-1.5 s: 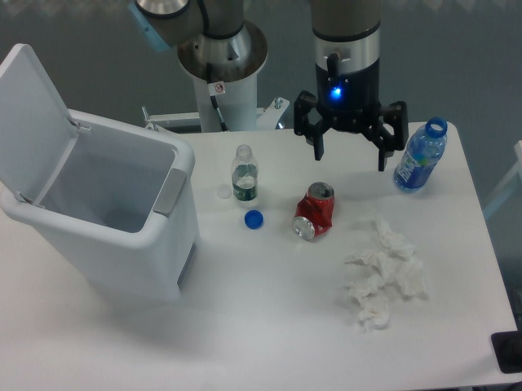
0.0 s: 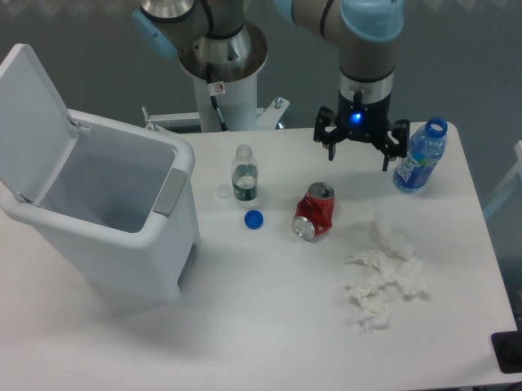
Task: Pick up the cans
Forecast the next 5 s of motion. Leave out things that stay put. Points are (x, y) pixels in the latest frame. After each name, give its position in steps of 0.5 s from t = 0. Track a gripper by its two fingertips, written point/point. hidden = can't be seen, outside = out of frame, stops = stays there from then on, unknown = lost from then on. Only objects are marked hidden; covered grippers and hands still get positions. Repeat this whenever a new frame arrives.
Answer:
gripper: (384, 165)/(335, 156) (369, 182)/(329, 161) (351, 198)/(316, 173) (340, 201)/(310, 172) (342, 198)/(312, 170) (352, 196)/(321, 170) (344, 200)/(311, 177) (342, 204)/(308, 181) (341, 204)/(307, 181) (337, 203)/(304, 181) (334, 204)/(302, 181)

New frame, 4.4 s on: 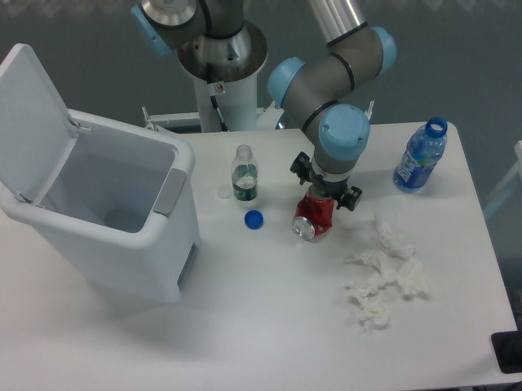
crushed red can: (314, 212) (314, 212) (314, 212) (314, 212) (314, 212) (314, 212) (315, 213) (323, 214) (334, 214) (342, 209) (349, 206)
gripper: (338, 203)/(305, 181) (334, 204)/(301, 181) (334, 203)/(303, 182) (333, 203)/(305, 183) (332, 202)/(307, 184) (332, 202)/(308, 185) (331, 201)/(311, 187) (338, 203)/(317, 189) (352, 202)/(329, 187) (360, 196)/(336, 182) (367, 191)/(343, 178)

